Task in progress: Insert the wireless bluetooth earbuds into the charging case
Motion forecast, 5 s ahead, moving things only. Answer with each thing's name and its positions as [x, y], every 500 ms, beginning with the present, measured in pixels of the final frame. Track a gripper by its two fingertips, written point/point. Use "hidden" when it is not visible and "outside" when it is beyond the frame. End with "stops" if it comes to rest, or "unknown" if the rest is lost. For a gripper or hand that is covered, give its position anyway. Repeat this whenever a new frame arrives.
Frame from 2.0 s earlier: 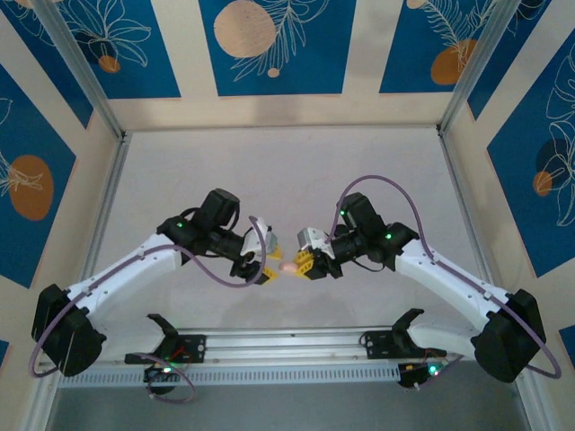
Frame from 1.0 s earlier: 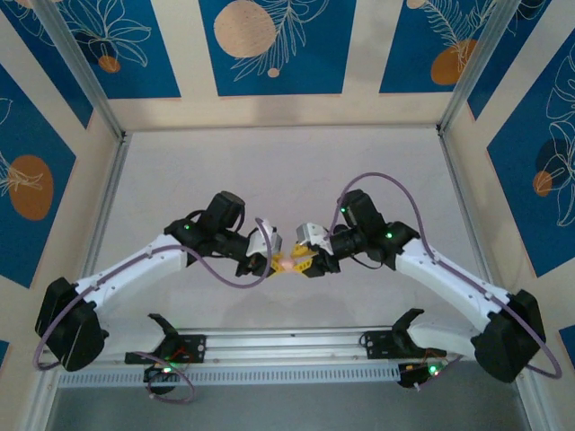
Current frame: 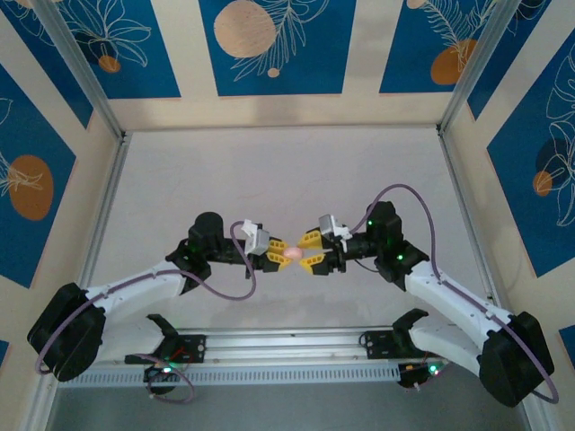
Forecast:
pink charging case: [293, 253] [292, 253] [295, 255] [295, 256] [290, 257] [288, 257] [289, 255] [289, 253] [282, 251] [267, 244] [245, 231]
robot's left gripper: [292, 254]/[291, 259] [291, 255]/[291, 259] [288, 252]/[287, 268] [286, 258]/[285, 274] [289, 258]/[287, 274] [290, 257]/[290, 267] [290, 256]/[290, 264] [290, 257]/[290, 263] [282, 256]/[283, 262] [270, 247]/[272, 252] [245, 233]/[249, 236]
robot's right gripper: [299, 262]/[297, 247] [295, 257]/[294, 249] [299, 253]/[298, 248] [299, 264]/[298, 259] [295, 258]/[294, 253] [293, 260]/[292, 255] [293, 260]/[292, 246] [298, 247]/[299, 233] [305, 242]/[308, 226] [319, 234]/[333, 222] [304, 241]/[305, 226]

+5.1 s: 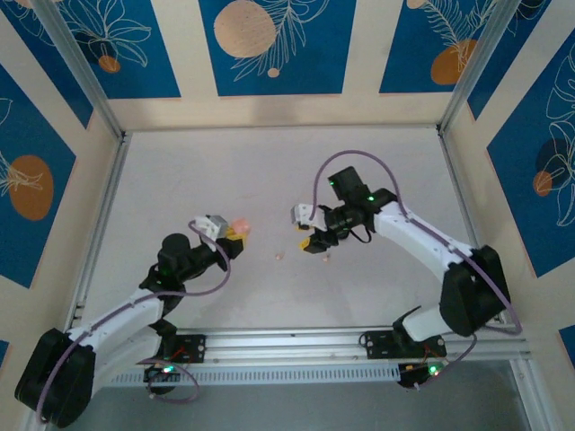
pink charging case: [240, 228] [229, 226] [229, 226] [231, 227] [231, 228] [231, 229] [233, 231] [239, 235] [259, 238] [282, 236] [286, 232]
pink earbud: [279, 257] [279, 257] [279, 257] [279, 257] hidden hidden hidden hidden [294, 236] [296, 229] [288, 226]
robot's left gripper: [241, 231]/[245, 233] [231, 229]/[234, 232] [231, 230]/[234, 232] [232, 231]/[235, 233] [232, 231]/[235, 234] [232, 233]/[236, 235] [233, 235]/[236, 237] [237, 236]/[240, 239] [263, 248]/[265, 251] [286, 238]/[288, 242] [288, 233]/[290, 237]
robot's right gripper: [300, 246]/[298, 231] [285, 255]/[278, 244] [282, 259]/[275, 251] [282, 261]/[276, 253] [281, 261]/[275, 255] [281, 260]/[275, 254] [280, 259]/[277, 255] [281, 253]/[279, 249] [298, 234]/[297, 230] [300, 227]/[301, 224] [289, 224]/[289, 220]

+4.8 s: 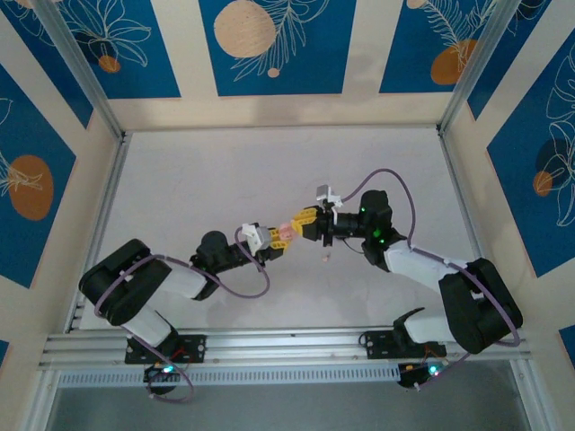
pink earbud: [291, 225] [284, 226] [283, 226] [283, 225] [281, 222] [280, 219] [281, 221] [282, 222] [285, 223] stops
robot's right gripper: [293, 223]/[293, 220] [285, 222]/[286, 219] [284, 222]/[285, 219] [285, 223]/[285, 219] [284, 222]/[285, 218] [281, 216]/[282, 213] [284, 223]/[285, 220] [283, 223]/[284, 220] [286, 224]/[287, 220] [287, 228]/[290, 218] [293, 227]/[297, 215]

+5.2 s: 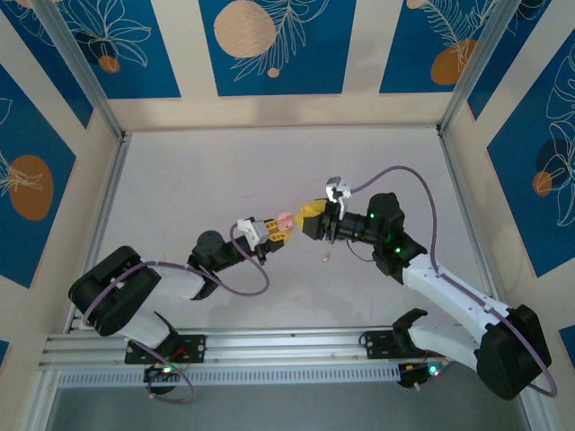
robot's right gripper: [296, 216]/[301, 208] [297, 220]/[303, 218] [292, 224]/[296, 223] [289, 223]/[292, 222] [287, 222]/[289, 221] [285, 221]/[288, 221] [284, 221]/[287, 220] [284, 223]/[286, 222] [282, 229]/[285, 227] [283, 228]/[287, 225] [286, 225]/[290, 222]

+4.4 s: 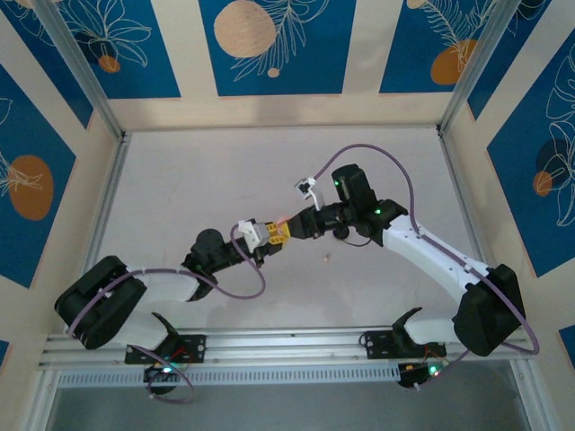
robot's right gripper: [282, 229]/[286, 226] [285, 226]/[289, 222] [287, 227]/[291, 224] [283, 228]/[287, 225] [283, 231]/[286, 228] [284, 231]/[286, 230] [288, 225]/[292, 222] [327, 239]/[337, 238] [327, 253]/[337, 252] [316, 249]/[327, 248] [318, 253]/[328, 252]

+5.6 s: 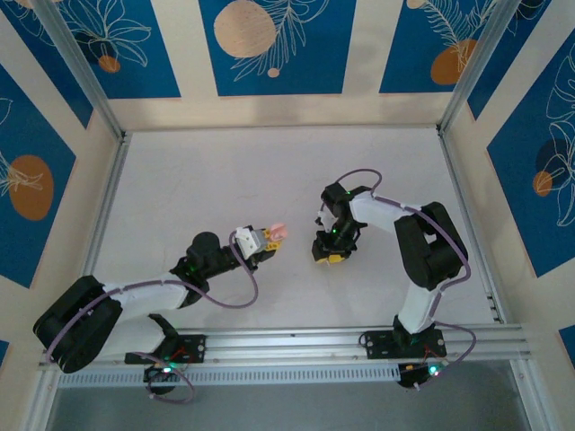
pink charging case: [278, 233] [278, 233] [278, 233] [277, 233] [277, 233] [278, 236] [286, 236] [289, 231] [289, 226] stops
pink earbud: [276, 232] [276, 232] [276, 233] [275, 233] [275, 233] [276, 235] [284, 235] [287, 231] [287, 226] stops
robot's left gripper: [278, 236]/[280, 240] [278, 236]/[280, 241] [277, 238]/[279, 242] [276, 237]/[279, 242] [276, 237]/[278, 241] [277, 239]/[279, 243] [288, 240]/[290, 245] [292, 234]/[294, 238] [291, 229]/[294, 233] stops
robot's right gripper: [318, 261]/[330, 261] [321, 251]/[332, 249] [321, 258]/[332, 255] [322, 259]/[331, 256] [324, 259]/[329, 257] [324, 253]/[329, 252] [319, 229]/[324, 229] [309, 220]/[313, 219] [300, 216]/[304, 216] stops

